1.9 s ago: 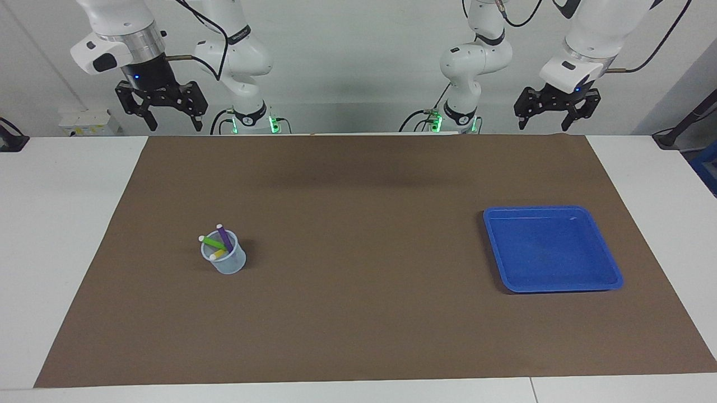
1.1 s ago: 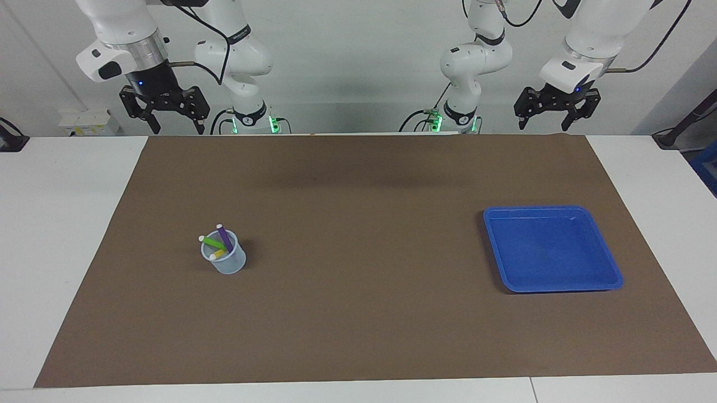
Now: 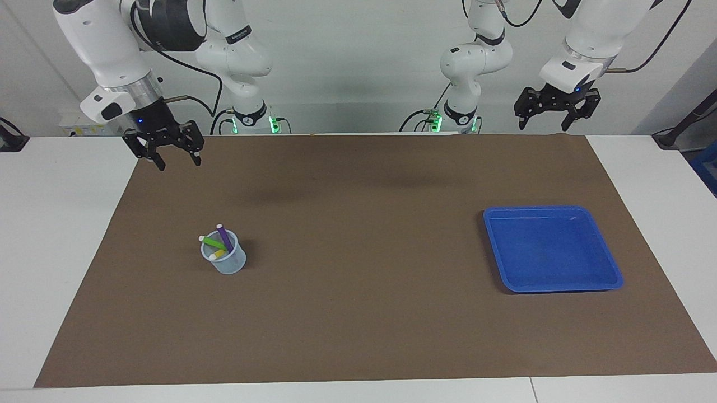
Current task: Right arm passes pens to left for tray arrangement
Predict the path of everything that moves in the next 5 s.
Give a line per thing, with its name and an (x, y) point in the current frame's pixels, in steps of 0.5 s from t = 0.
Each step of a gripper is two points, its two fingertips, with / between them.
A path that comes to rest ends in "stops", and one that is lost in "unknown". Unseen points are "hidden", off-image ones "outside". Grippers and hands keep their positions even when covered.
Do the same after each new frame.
robot's left gripper: (523, 127)/(563, 127) (523, 127)/(563, 127) (523, 127)/(563, 127) (523, 127)/(563, 127) (523, 127)/(563, 127) (525, 127)/(565, 127) (528, 130)/(569, 130) (527, 141)/(564, 140) (521, 157)/(557, 156) (519, 178)/(554, 177) (503, 182)/(539, 183)
robot's right gripper: (164, 168)/(198, 164) (178, 186)/(210, 177) (185, 199)/(214, 190) (196, 216)/(223, 207) (200, 229)/(223, 221) (210, 233)/(232, 227) (214, 236)/(232, 231) (217, 235)/(232, 231) (219, 235)/(230, 232) stops

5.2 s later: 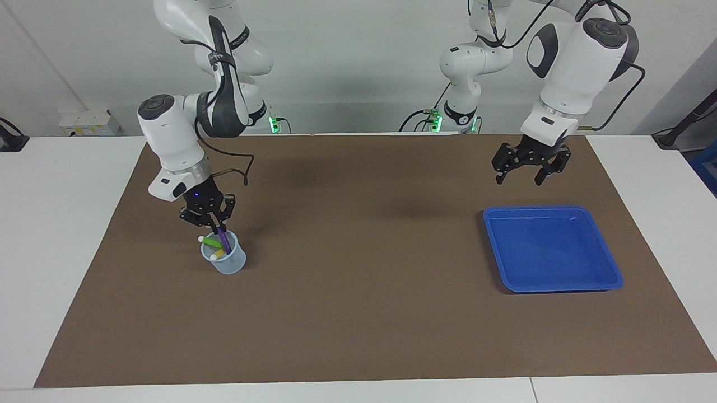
purple pen: (226, 243) (211, 223) (212, 211) (240, 192) (292, 181) (321, 174) (345, 169) (358, 168) (374, 169) (381, 171) (385, 171)
robot's left gripper: (496, 181)/(532, 182) (491, 180)/(528, 182) (468, 175)/(506, 180) (477, 179)/(510, 181) (450, 177)/(468, 169) (444, 177)/(456, 164) (422, 176)/(424, 154) (398, 173)/(393, 148) (383, 176)/(374, 154) (379, 178)/(373, 163) (384, 183)/(380, 174)
robot's right gripper: (212, 230)/(219, 228) (199, 209)/(205, 207) (194, 193)/(201, 191) (226, 176)/(233, 175) (281, 163)/(286, 163) (320, 150)/(324, 152) (332, 149)/(334, 153) (348, 149)/(349, 153) (366, 151)/(366, 156) (373, 153)/(374, 157) (378, 154)/(379, 158)

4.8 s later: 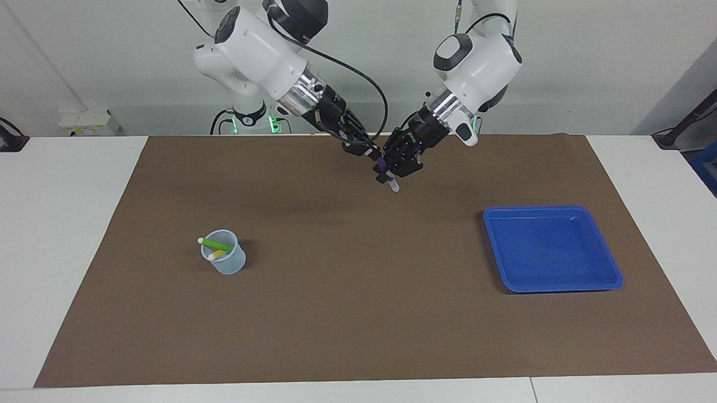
purple pen: (385, 171) (385, 171) (385, 171) (404, 174) (424, 177) (448, 182) (466, 186) (521, 206) (550, 222) (567, 234) (584, 245)
robot's left gripper: (380, 182)/(376, 171) (387, 184)/(383, 175) (385, 181)/(383, 177) (390, 180)/(389, 176) (421, 187)/(422, 184) (444, 191)/(447, 190) (471, 196)/(475, 196) (526, 211)/(531, 211) (555, 240)/(561, 239) (571, 253)/(577, 252) (584, 251)/(590, 251)
robot's right gripper: (378, 153)/(379, 158) (378, 154)/(379, 158) (377, 154)/(378, 159) (376, 149)/(380, 162) (365, 144)/(375, 164) (338, 146)/(362, 158) (289, 157)/(320, 162) (212, 178)/(245, 174) (163, 196)/(195, 183) (160, 226)/(189, 208) (175, 235)/(201, 221)

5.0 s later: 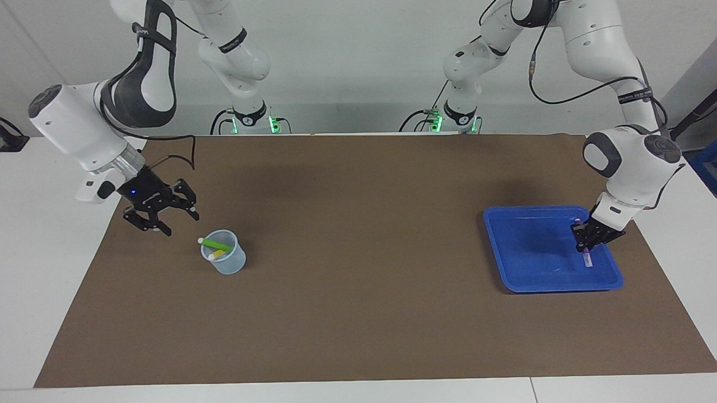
robot's left gripper: (584, 251)/(590, 251) (589, 251)/(595, 251) (583, 255)/(589, 255) (582, 257)/(588, 257) (579, 256)/(585, 256) (581, 255)/(587, 255) (574, 254)/(595, 254) (569, 250)/(599, 249) (564, 240)/(597, 240) (548, 220)/(582, 218) (544, 220)/(578, 219)
robot's right gripper: (175, 235)/(201, 221) (185, 243)/(209, 229) (183, 246)/(208, 234) (192, 245)/(213, 235) (193, 245)/(209, 238) (196, 246)/(209, 240) (198, 245)/(210, 240) (201, 244)/(208, 241) (201, 244)/(207, 241) (200, 241)/(206, 238) (196, 231)/(203, 228)

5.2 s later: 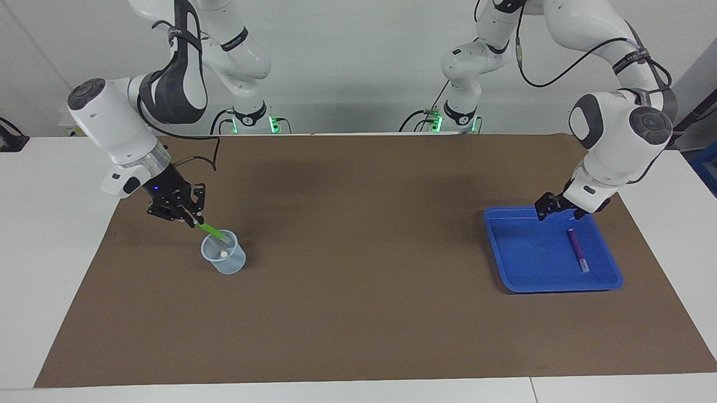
green pen: (214, 233) (207, 217) (224, 199) (268, 183) (313, 175) (350, 173) (369, 169) (373, 169) stops
robot's left gripper: (542, 219)/(576, 217) (525, 215)/(554, 212) (509, 210)/(532, 203) (479, 203)/(494, 190) (455, 199)/(462, 175) (438, 197)/(442, 174) (401, 198)/(401, 171) (378, 191)/(380, 166) (375, 187)/(379, 166) (372, 181)/(375, 168) (371, 176)/(374, 167)
robot's right gripper: (194, 226)/(201, 223) (189, 210)/(196, 208) (197, 186)/(204, 186) (252, 168)/(259, 169) (294, 158)/(299, 160) (331, 156)/(334, 158) (351, 150)/(354, 153) (355, 150)/(357, 154) stops

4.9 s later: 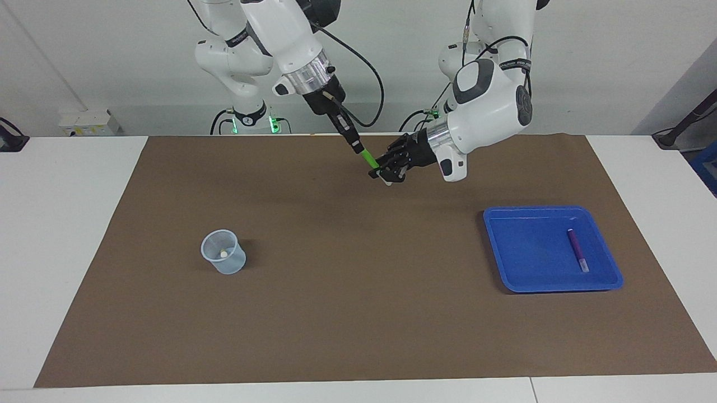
green pen: (375, 167) (379, 165) (386, 166) (403, 170) (426, 178) (457, 190) (490, 203) (519, 219) (537, 234) (544, 243) (549, 248)
robot's left gripper: (371, 177)/(375, 166) (373, 174)/(374, 169) (377, 176)/(378, 171) (399, 182)/(402, 177) (425, 190)/(429, 187) (451, 198)/(456, 196) (486, 214)/(491, 213) (515, 229)/(520, 228) (533, 244)/(539, 243) (541, 254)/(547, 254) (546, 259)/(552, 258)
robot's right gripper: (358, 148)/(361, 152) (359, 147)/(362, 151) (355, 142)/(365, 153) (344, 139)/(363, 153) (302, 150)/(332, 155) (251, 171)/(286, 166) (223, 196)/(260, 185) (212, 225)/(246, 210) (197, 235)/(227, 220) (194, 249)/(225, 237) (207, 262)/(236, 254)

